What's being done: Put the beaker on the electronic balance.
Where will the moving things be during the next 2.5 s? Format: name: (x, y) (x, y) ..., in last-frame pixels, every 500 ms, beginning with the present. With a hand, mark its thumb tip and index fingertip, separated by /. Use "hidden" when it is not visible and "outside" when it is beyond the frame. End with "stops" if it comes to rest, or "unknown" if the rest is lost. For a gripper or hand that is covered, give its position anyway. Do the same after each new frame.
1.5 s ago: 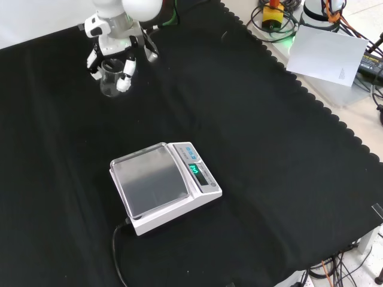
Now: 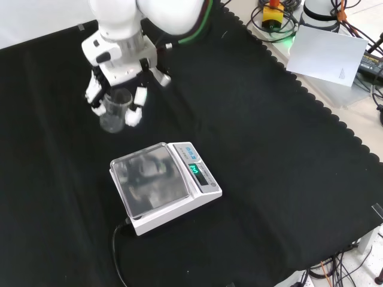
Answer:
clear glass beaker: (116, 111) (134, 143) (139, 149) (141, 159) (142, 162) (139, 158)
white robot hand: (131, 121)/(101, 112) (151, 152)/(120, 148) (156, 156)/(124, 154) (158, 167)/(125, 167) (162, 169)/(116, 171) (166, 161)/(105, 163)

